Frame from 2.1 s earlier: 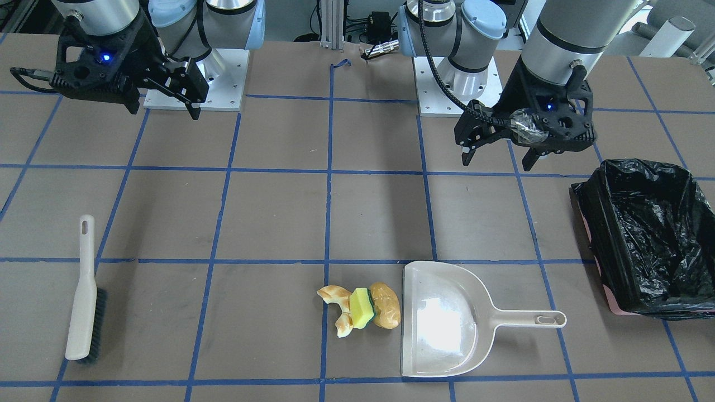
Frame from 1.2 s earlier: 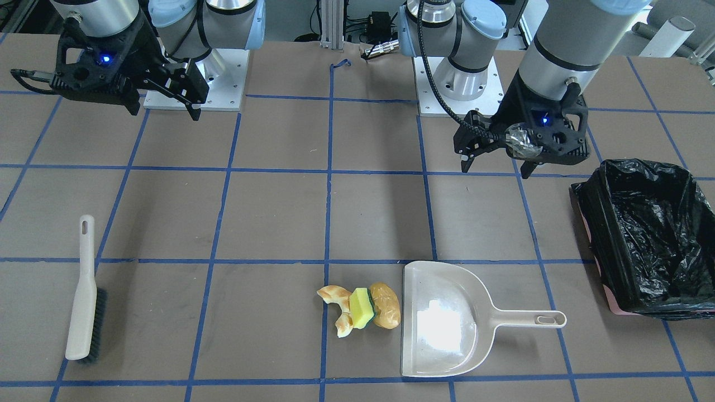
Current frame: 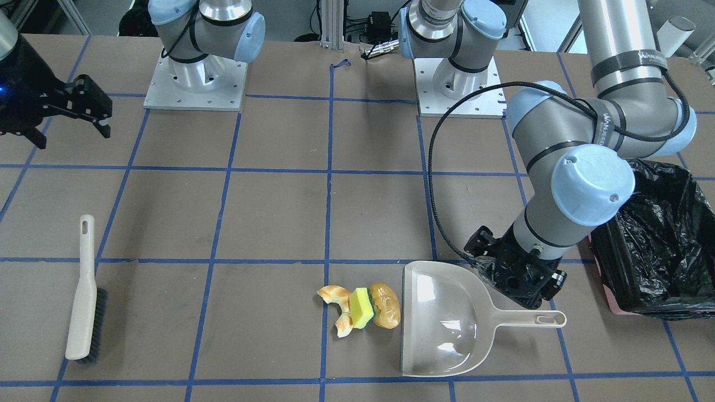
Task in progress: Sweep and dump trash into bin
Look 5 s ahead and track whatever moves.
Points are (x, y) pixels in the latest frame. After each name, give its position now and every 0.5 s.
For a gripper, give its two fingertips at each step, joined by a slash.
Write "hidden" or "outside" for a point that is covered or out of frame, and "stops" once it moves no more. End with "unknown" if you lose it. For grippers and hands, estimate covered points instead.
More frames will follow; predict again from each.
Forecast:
white hand brush: (85, 301) (85, 301) (85, 301) (85, 301) (85, 301) (85, 301) (85, 301) (87, 301) (89, 301) (92, 302) (139, 305)
robot's left gripper: (518, 292)/(474, 265) (551, 319)/(520, 277) (545, 334)/(533, 287) (534, 342)/(527, 297) (531, 343)/(522, 300) (530, 340)/(523, 305) (528, 332)/(525, 316) stops
robot's right gripper: (109, 136)/(50, 145) (93, 169)/(37, 180) (87, 194)/(36, 205) (94, 214)/(46, 226) (99, 231)/(53, 241) (105, 233)/(60, 242) (110, 234)/(67, 242) (106, 237)/(77, 243) (101, 239)/(83, 242) (98, 239)/(86, 241) (138, 246)/(125, 248)

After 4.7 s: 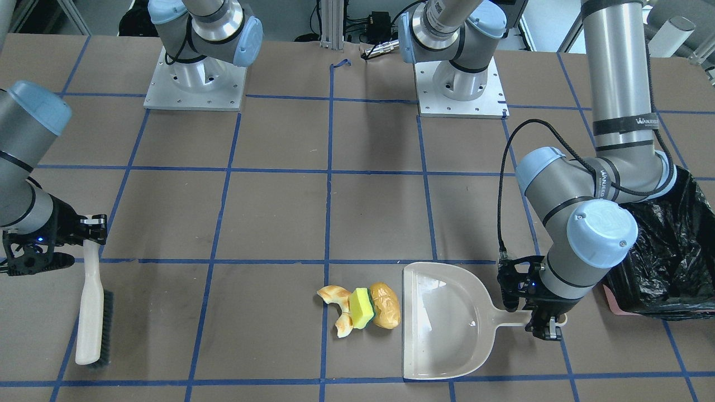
white hand brush: (93, 304) (161, 305) (230, 298) (262, 287) (294, 275) (320, 278) (347, 282) (376, 284) (410, 284) (423, 281) (415, 275)
curved croissant piece: (337, 308) (337, 308) (337, 308) (337, 308) (337, 308) (349, 319) (361, 331) (378, 338) (401, 338) (412, 339) (412, 340)
yellow-green sponge: (361, 307) (361, 307) (361, 307) (361, 307) (361, 307) (373, 318) (386, 329) (403, 341) (422, 353) (432, 360) (431, 360)
brown potato: (385, 305) (385, 305) (385, 305) (385, 305) (385, 305) (390, 304) (395, 304) (411, 306) (441, 310) (456, 314) (455, 315)
robot's right gripper: (104, 240)/(91, 243) (163, 247)/(150, 248) (250, 231)/(238, 231) (288, 217)/(276, 216) (309, 210)/(298, 209) (322, 207)/(310, 206) (354, 215)/(343, 214) (394, 226)/(384, 224) (428, 222)/(417, 221) (454, 215)/(442, 214) (445, 199)/(433, 197)

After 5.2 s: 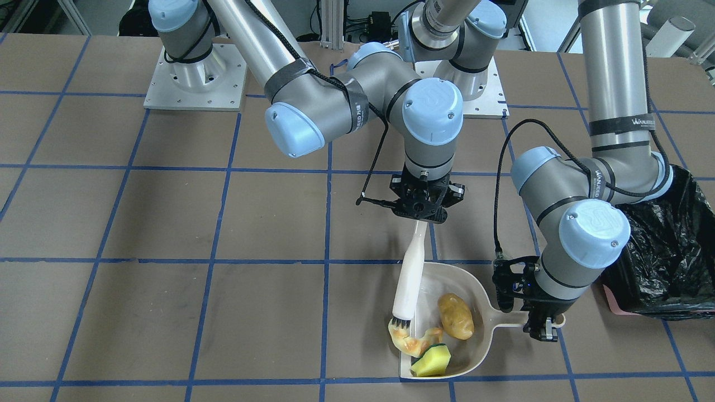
white hand brush: (411, 272) (376, 296) (326, 316) (249, 330) (186, 327) (129, 318) (84, 312) (80, 312) (77, 311) (80, 307) (83, 303)
white dustpan: (454, 319) (452, 320) (450, 321) (448, 322) (494, 304) (560, 276) (620, 249) (662, 222) (702, 195) hidden hidden
curved croissant piece: (412, 341) (410, 341) (409, 341) (408, 342) (461, 325) (536, 300) (605, 273) (653, 244) (698, 218) (676, 241) (654, 263)
yellow-green sponge: (431, 360) (430, 361) (431, 363) (435, 365) (493, 345) (571, 314) (631, 291) hidden hidden hidden (667, 229)
brown potato: (455, 316) (454, 317) (455, 318) (459, 316) (508, 296) (576, 267) (627, 246) hidden hidden hidden (612, 192)
robot's left gripper: (526, 331)/(523, 315) (523, 331)/(520, 315) (524, 332)/(520, 316) (520, 335)/(515, 319) (549, 324)/(540, 308) (623, 291)/(612, 274) (705, 255)/(693, 239) outside outside outside outside
robot's right gripper: (430, 207)/(418, 205) (392, 232)/(380, 230) (346, 250)/(334, 249) (273, 261)/(259, 260) (185, 252)/(171, 251) (126, 245)/(112, 244) (108, 244)/(95, 244) (102, 246)/(89, 246) (99, 247)/(86, 247) (101, 248)/(88, 247) (109, 247)/(73, 247)

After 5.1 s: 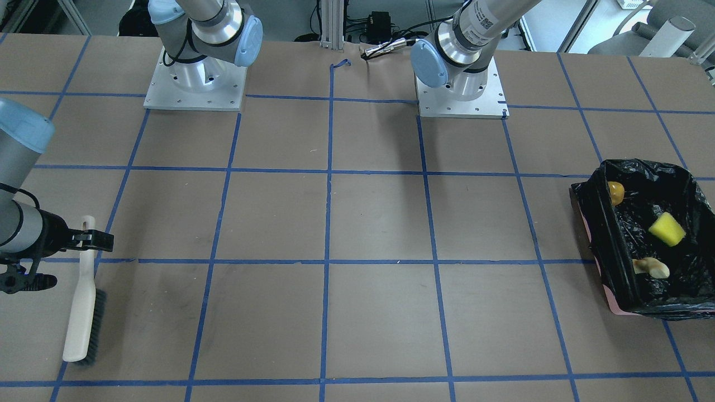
white dustpan: hidden hidden hidden (646, 287) (586, 300) (525, 314) (465, 328) (459, 327) stops
robot's left gripper: outside outside outside outside (639, 330)/(635, 312) (561, 340)/(558, 323) (536, 339)/(533, 323) (529, 332)/(526, 317) (532, 335)/(526, 312) (545, 334)/(530, 291) (564, 279)/(537, 236)
robot's right gripper: (110, 247)/(69, 246) (88, 218)/(36, 216) (121, 185)/(65, 182) (176, 166)/(122, 168) (171, 146)/(115, 147) (180, 141)/(124, 143) (195, 140)/(140, 140) (196, 138)/(141, 138) (196, 134)/(141, 134) stops

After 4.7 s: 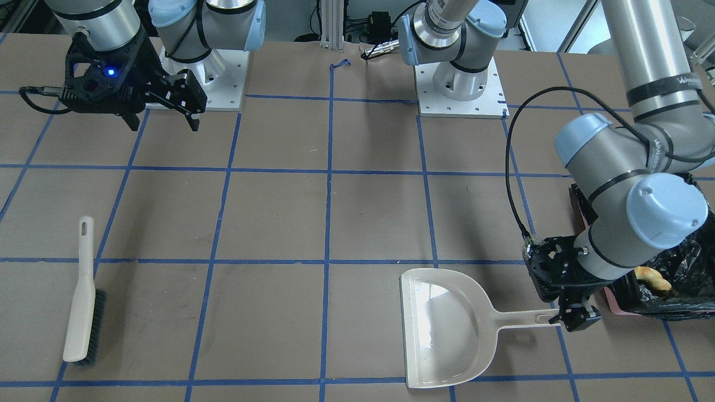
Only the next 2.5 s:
robot's left gripper: (550, 321)/(532, 277) (569, 253)/(537, 211) (584, 196)/(534, 166) (556, 167)/(502, 156) (518, 161)/(464, 154) (523, 157)/(469, 152)

